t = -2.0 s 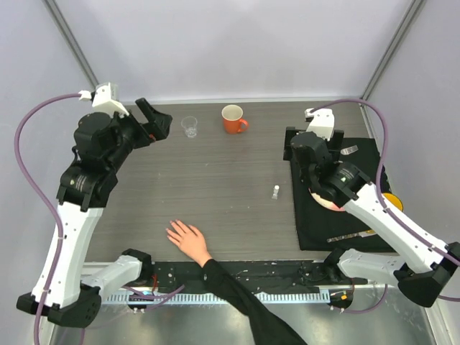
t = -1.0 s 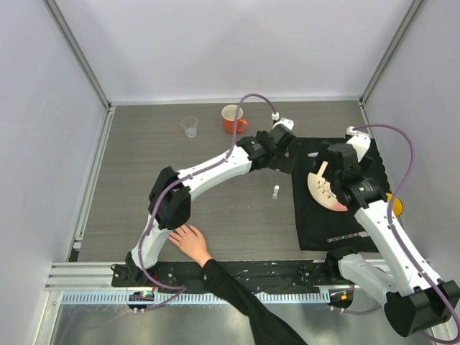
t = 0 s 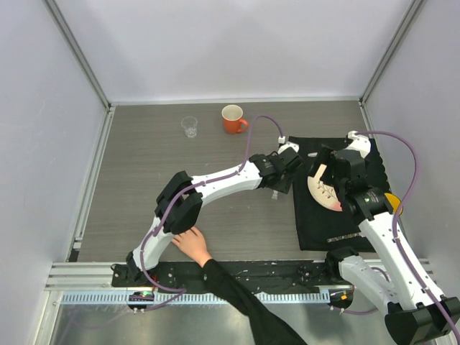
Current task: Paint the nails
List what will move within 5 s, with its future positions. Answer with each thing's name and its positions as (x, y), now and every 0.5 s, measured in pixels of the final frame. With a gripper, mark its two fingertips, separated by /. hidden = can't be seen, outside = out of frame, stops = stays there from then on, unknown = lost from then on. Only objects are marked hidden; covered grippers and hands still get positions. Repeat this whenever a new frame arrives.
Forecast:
clear nail polish bottle: (275, 196) (275, 196) (270, 203) (234, 213) (233, 215) (236, 216) (236, 217) (237, 207) (239, 183) (241, 198) (242, 212)
white brush cap: (276, 190) (276, 190) hidden hidden hidden hidden hidden hidden hidden (237, 190) hidden
robot's left gripper: (271, 183)/(284, 188) (272, 186)/(281, 189) (271, 195)/(273, 196) (232, 205)/(233, 208) (232, 209)/(234, 212) (237, 210)/(238, 213) (238, 209)/(239, 211) (236, 189)/(239, 190) (231, 172)/(239, 172) (216, 174)/(233, 185) (237, 186)/(244, 201)
robot's right gripper: (314, 165)/(341, 174) (313, 166)/(340, 174) (303, 168)/(329, 173) (255, 195)/(263, 180) (241, 222)/(241, 204) (234, 224)/(233, 213) (234, 222)/(233, 216) (234, 201)/(236, 195) (234, 184)/(239, 179) (237, 201)/(239, 195) (237, 213)/(236, 207)

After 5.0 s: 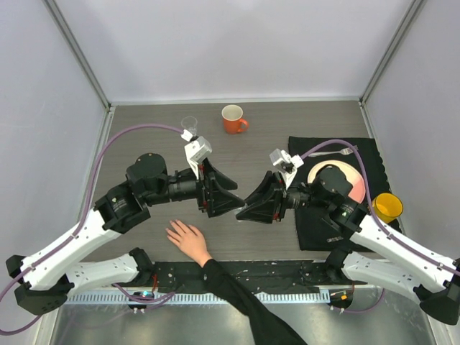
clear nail polish bottle: (242, 213) (239, 196) (233, 176) (235, 182) (238, 203) (241, 194) (235, 170) (239, 175) (244, 183) (262, 179) (293, 168)
white brush cap: hidden (234, 184) (228, 167) (231, 177) (235, 196) (237, 182) (229, 158) (233, 172) (237, 230) (239, 246) (241, 244)
robot's left gripper: (237, 186)/(244, 201) (239, 183)/(240, 184) (229, 158)/(231, 158) (210, 157)/(231, 166) (231, 176)/(241, 189) (239, 182)/(241, 185) (230, 159)/(231, 159) (220, 157)/(241, 161) (203, 162)/(227, 169) (190, 163)/(218, 165) (208, 207)/(228, 204)
robot's right gripper: (237, 213)/(236, 207) (233, 195)/(234, 189) (228, 168)/(235, 164) (229, 183)/(233, 178) (233, 203)/(233, 197) (236, 198)/(235, 192) (227, 171)/(233, 167) (232, 178)/(237, 173) (240, 185)/(243, 180) (252, 187)/(256, 183) (288, 168)/(294, 166)

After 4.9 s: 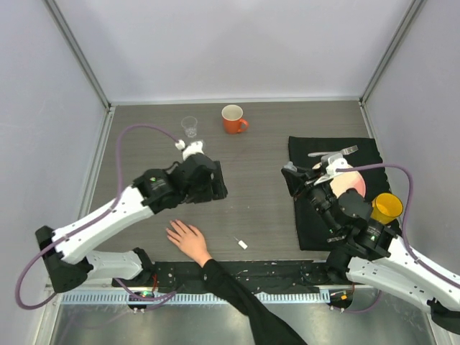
clear nail polish bottle: (290, 167) (304, 169) (309, 172) (317, 174) (319, 174) (318, 173) (317, 173) (317, 173) (317, 173) (310, 173) (260, 196)
white brush cap: (241, 244) (241, 244) (241, 244) hidden hidden hidden hidden hidden hidden hidden (204, 147)
robot's left gripper: (205, 194)/(226, 191) (231, 233)/(250, 227) (240, 235)/(250, 232) (229, 239)/(237, 255) (236, 232)/(235, 245) (242, 234)/(239, 247) (244, 237)/(241, 250) (245, 240)/(243, 251) (243, 247)/(243, 249) (258, 202)/(259, 206) (208, 144)/(212, 146)
robot's right gripper: (283, 169)/(289, 167) (298, 170)/(305, 168) (305, 174)/(311, 172) (311, 174)/(317, 173) (313, 174)/(319, 173) (311, 174)/(317, 173) (310, 174)/(316, 173) (310, 175)/(316, 173) (310, 175)/(316, 173) (303, 174)/(309, 172) (253, 200)/(257, 194)

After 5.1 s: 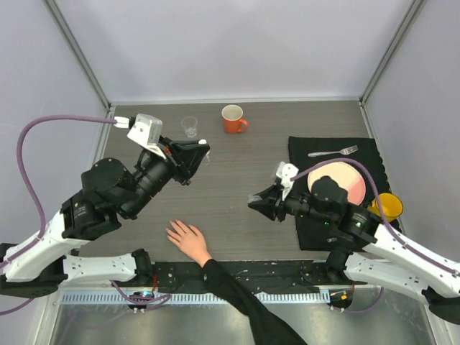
clear nail polish bottle: (254, 199) (252, 193) (254, 190) (256, 187) stops
white brush cap: (204, 147) (236, 164) (242, 164) (247, 163) (250, 163) (252, 164) (253, 167) (254, 169) (255, 169) (254, 166) (250, 161)
robot's left gripper: (209, 144)/(212, 145) (237, 161)/(239, 162) (246, 159)/(248, 160) (247, 158)/(250, 160) (251, 159)/(253, 161) (252, 161)/(254, 162) (253, 163)/(255, 165) (255, 166)/(257, 168) (256, 168)/(258, 170) (254, 161)/(256, 163) (249, 156)/(251, 158)
robot's right gripper: (251, 202)/(254, 196) (247, 195)/(249, 188) (248, 189)/(251, 182) (251, 187)/(254, 180) stops

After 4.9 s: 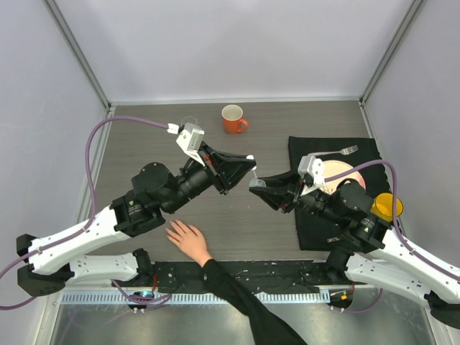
white brush cap: (252, 162) (246, 159) (243, 157) (244, 157) (246, 158) (246, 158) (236, 157) (218, 156) hidden hidden hidden
robot's left gripper: (252, 158)/(254, 160) (242, 151)/(244, 153) (243, 153)/(246, 155) (246, 155)/(248, 156) (246, 155)/(249, 157) (247, 156)/(249, 157) (244, 154)/(246, 156) (202, 156)/(205, 156) (159, 195)/(162, 194) (151, 212)/(153, 210) (154, 216)/(156, 214)

